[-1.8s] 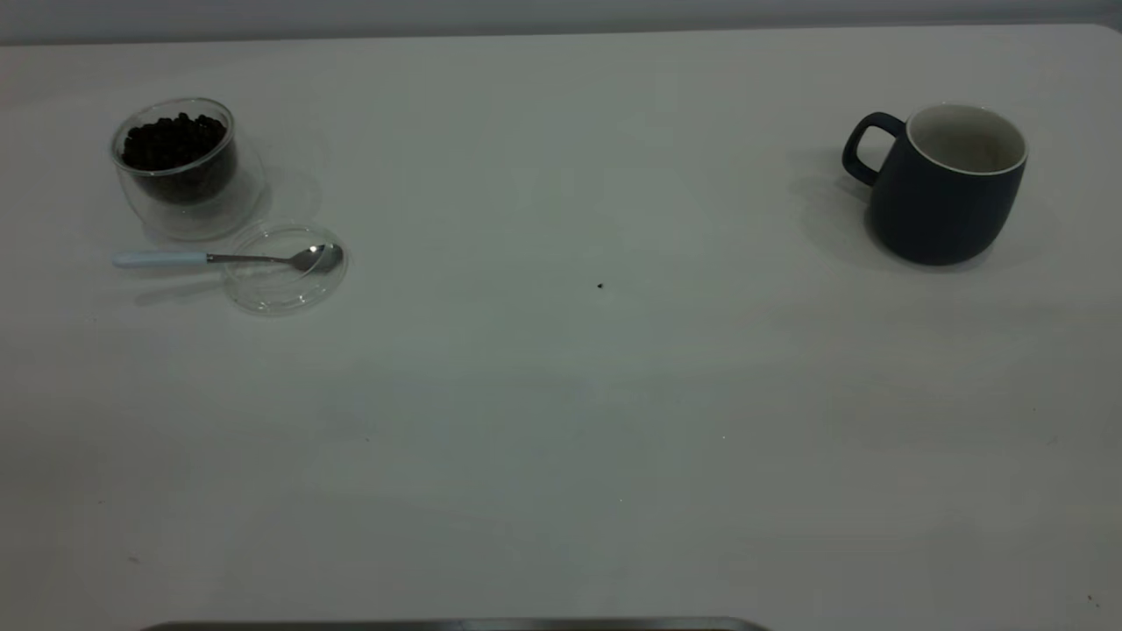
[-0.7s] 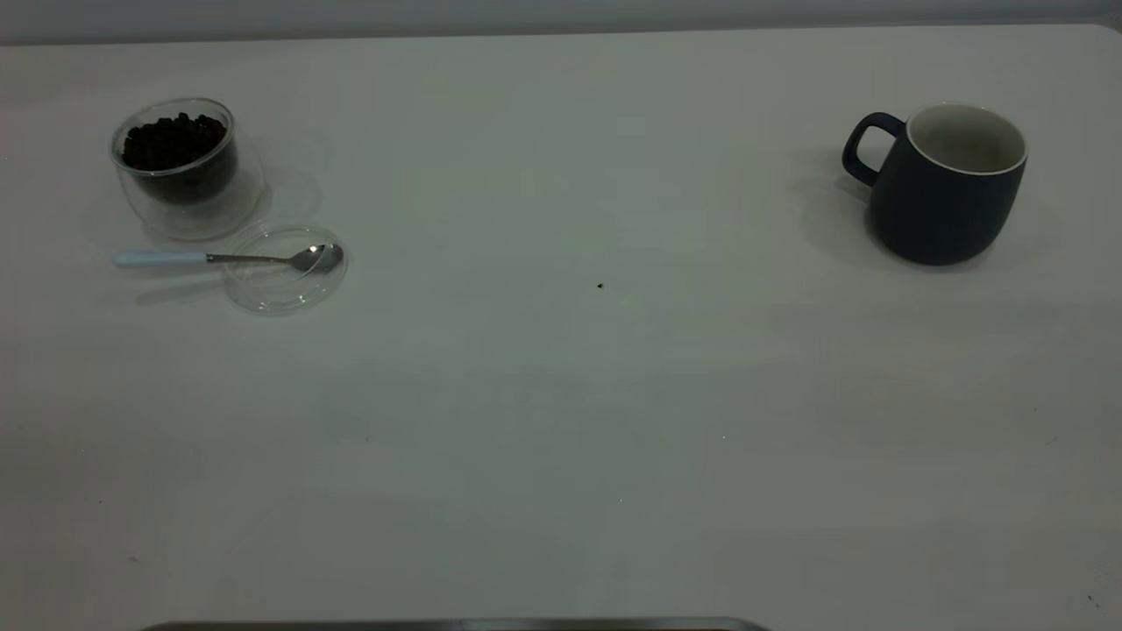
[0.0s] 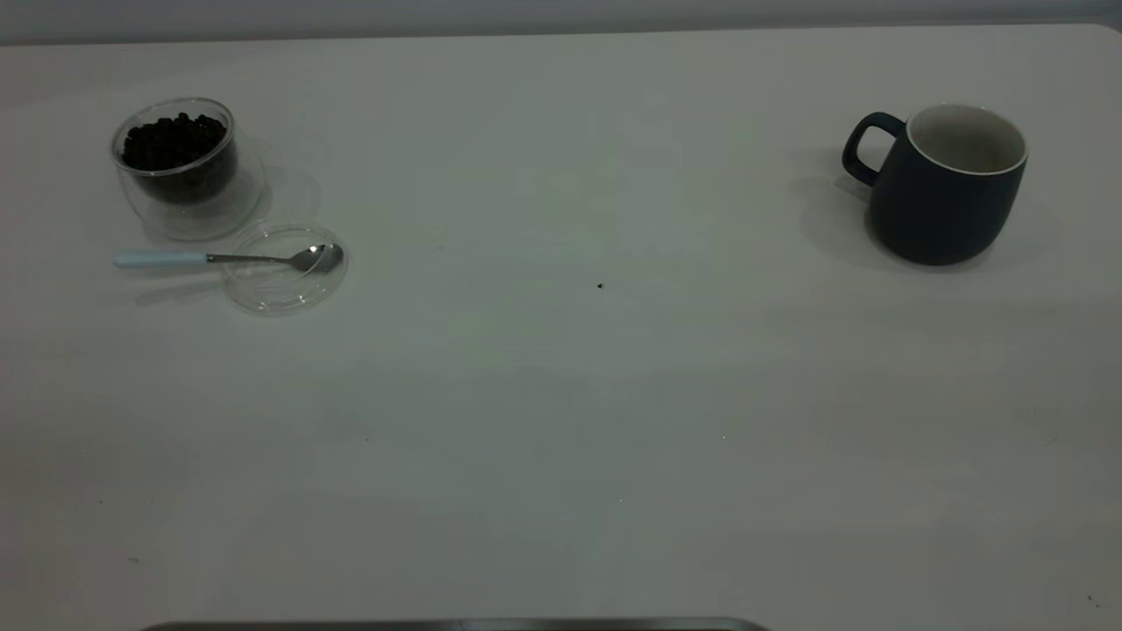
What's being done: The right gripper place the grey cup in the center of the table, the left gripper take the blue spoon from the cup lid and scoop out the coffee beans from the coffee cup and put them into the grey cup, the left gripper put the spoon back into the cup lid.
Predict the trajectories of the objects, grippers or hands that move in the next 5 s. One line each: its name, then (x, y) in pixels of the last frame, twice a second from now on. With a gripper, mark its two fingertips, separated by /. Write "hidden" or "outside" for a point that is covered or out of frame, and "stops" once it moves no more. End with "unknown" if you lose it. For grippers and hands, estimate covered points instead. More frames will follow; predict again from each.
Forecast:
dark grey mug: (941, 184) (941, 184) (941, 184) (941, 184) (942, 183) (938, 183) (801, 193) (664, 203) (595, 208) (564, 209) (533, 210)
robot's right gripper: outside outside outside outside outside (1080, 195)/(1073, 149) (979, 201)/(970, 157) (774, 220)/(764, 174) (609, 182)/(618, 135) outside outside

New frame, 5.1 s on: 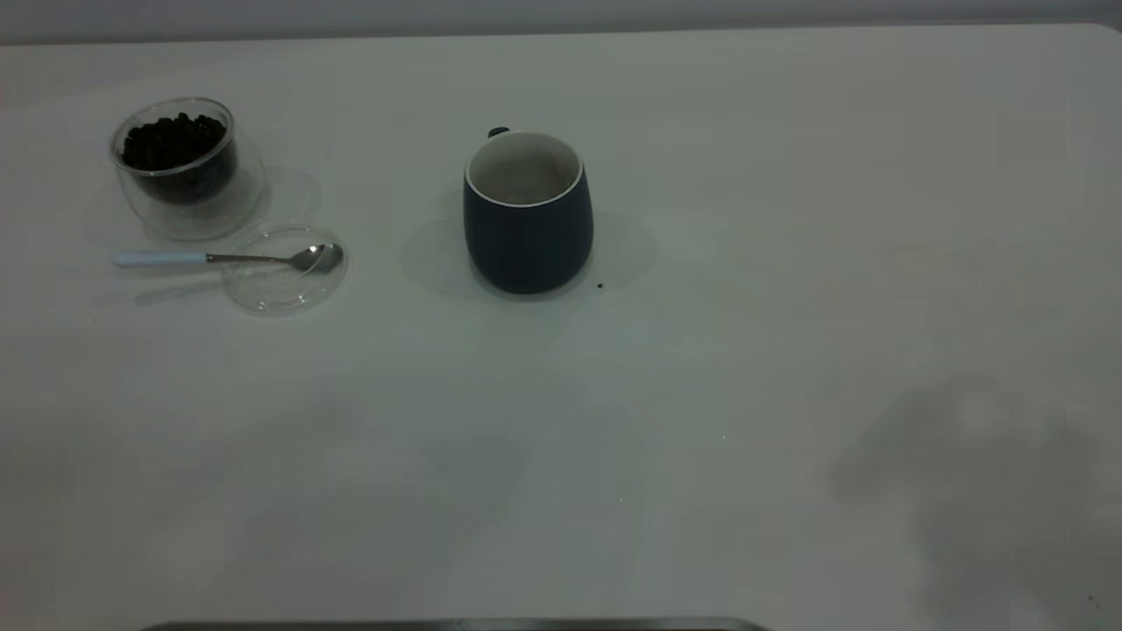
robot's left gripper: outside outside outside outside outside outside outside outside outside (77, 41)/outside (9, 226)/(31, 150)

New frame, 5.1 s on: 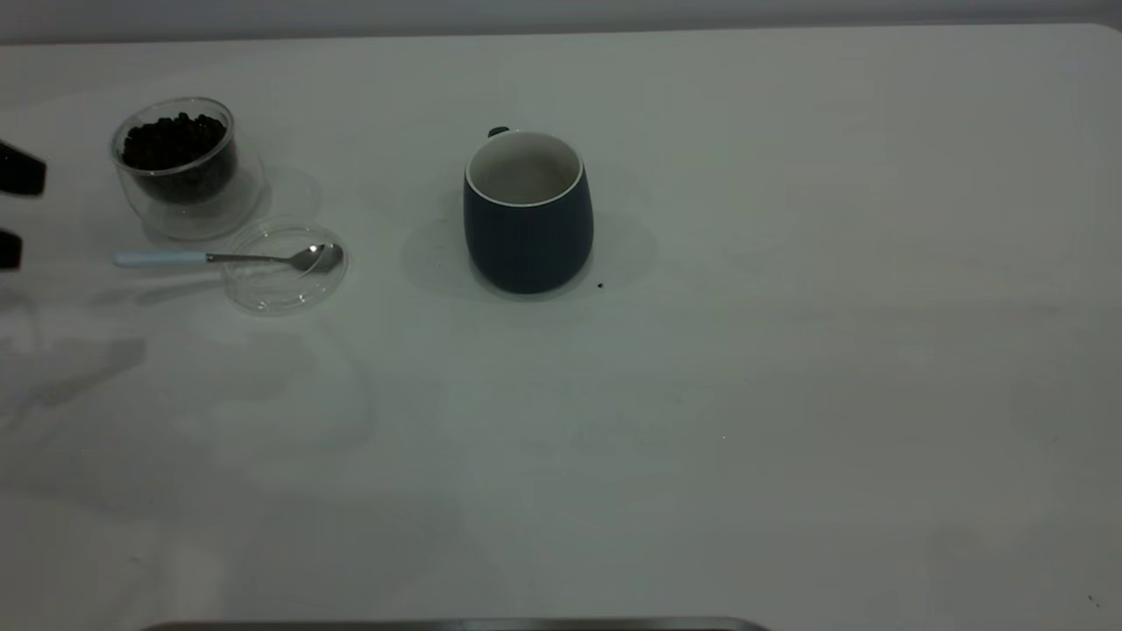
blue-handled spoon: (230, 259) (230, 259) (230, 259) (230, 259) (229, 259) (228, 254) (228, 254) (208, 249) (156, 174) (79, 87) (30, 71)
robot's left gripper: (14, 245)/(35, 171) (46, 297)/(64, 241) (115, 286)/(131, 237) (151, 273)/(162, 223) (160, 260)/(165, 213) (161, 248)/(163, 227) (161, 245)/(163, 233) (134, 232)/(136, 221) (68, 152)/(70, 141) outside outside

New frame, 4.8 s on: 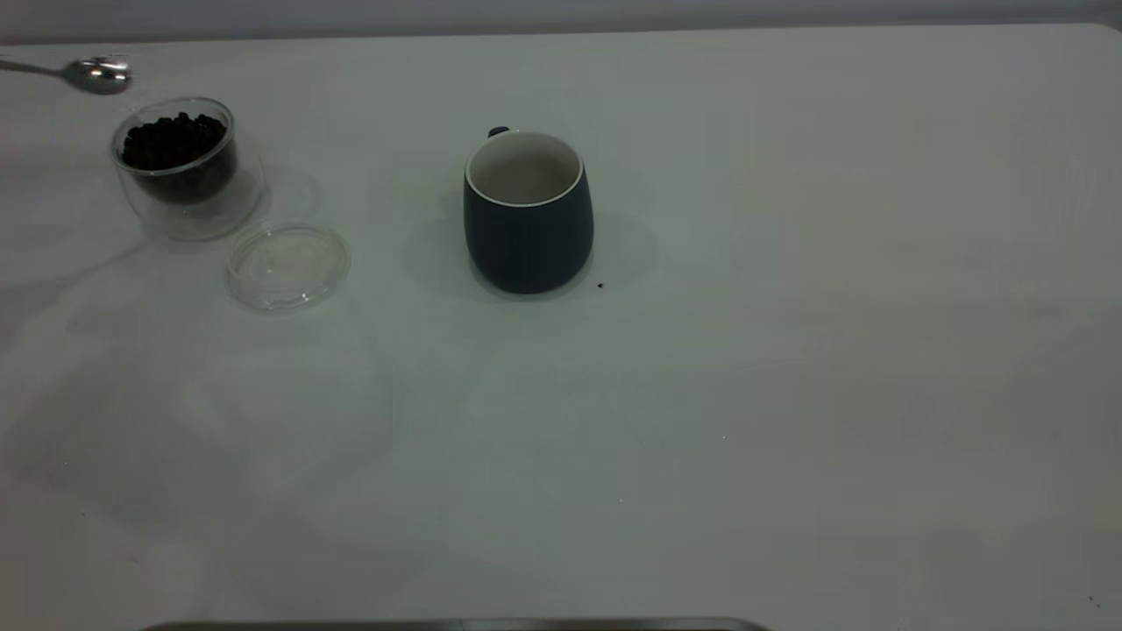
blue-handled spoon: (21, 67) (50, 80) (75, 107) (93, 141) (94, 151) (73, 144) (54, 151) (74, 178) (74, 176) (60, 171) (46, 167)
glass cup of coffee beans: (184, 168) (184, 168) (184, 168) (183, 167) (182, 167) (179, 167) (169, 172) (154, 182) stops
robot's left gripper: outside outside outside/(8, 74) (19, 121)/(28, 116) (41, 145)/(48, 136) outside outside (12, 183)/(14, 168) (8, 183)/(9, 167) outside outside

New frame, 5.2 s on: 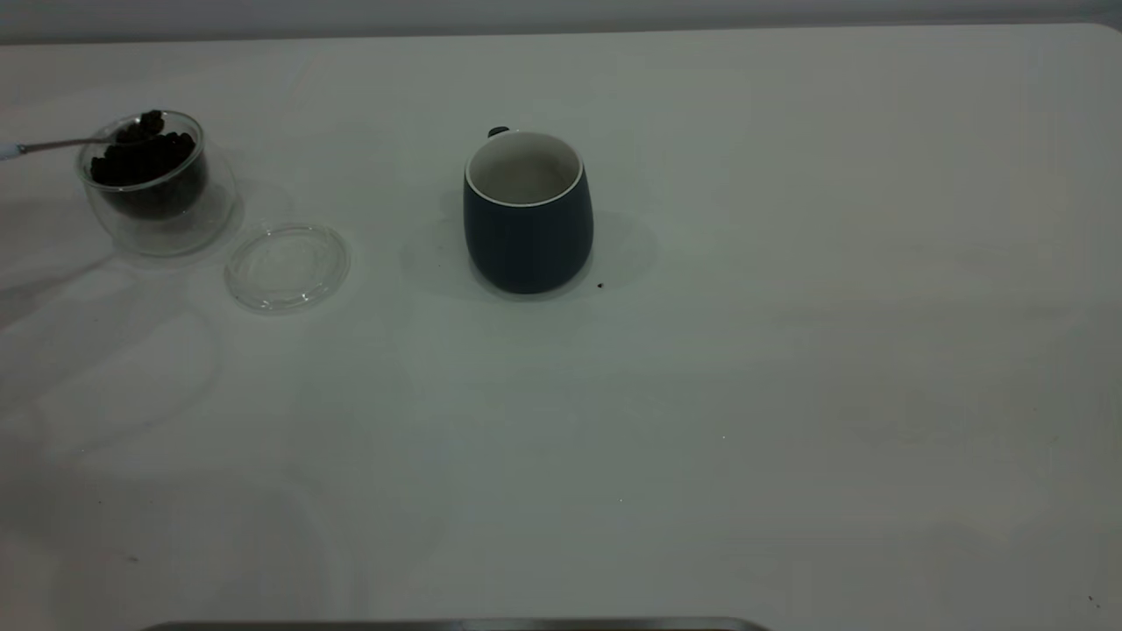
blue-handled spoon: (44, 146) (56, 151) (136, 154) (219, 155) (314, 138) (388, 131) (397, 113) (401, 97) (298, 117) (194, 136) (168, 240)
robot's left gripper: outside outside (60, 161)/(58, 145) (148, 159)/(148, 143) (242, 139)/(242, 123) (315, 131)/(316, 115) (334, 136)/(335, 126) (342, 90)/(345, 87) (300, 29)/(301, 19) (114, 108)/(115, 92) (93, 251)/(97, 236)

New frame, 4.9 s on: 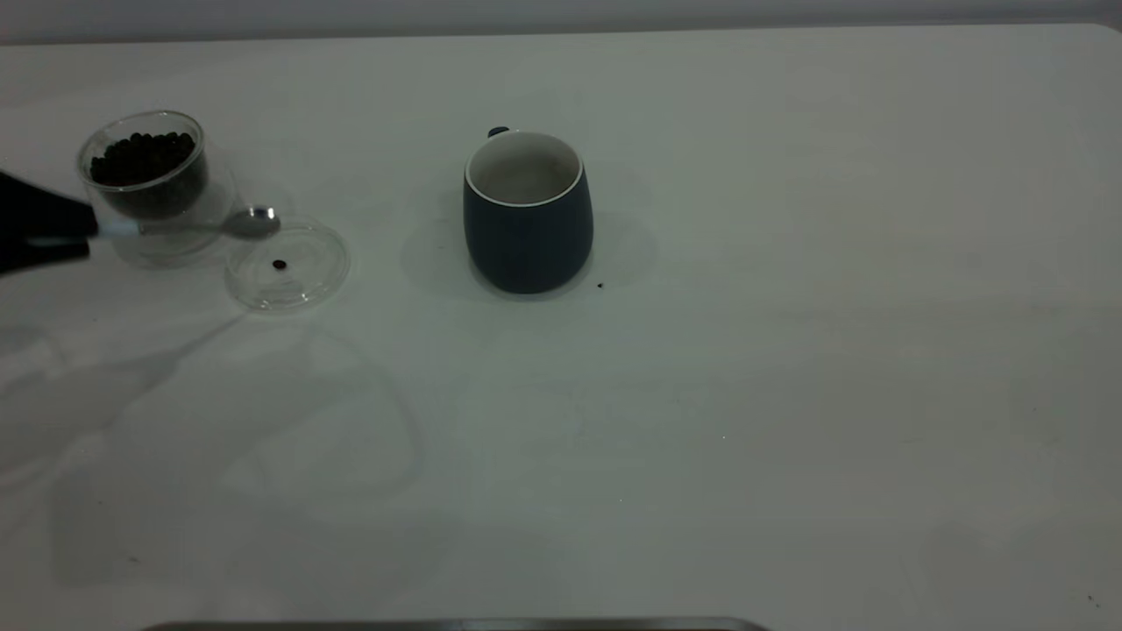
blue-handled spoon: (158, 228) (200, 278) (217, 285) (226, 281) (231, 282) stops
robot's left gripper: (79, 236)/(84, 220) (138, 302)/(141, 288) (157, 305)/(159, 291) (160, 292)/(163, 270) (157, 316)/(166, 258) (120, 316)/(143, 262) outside outside outside outside outside

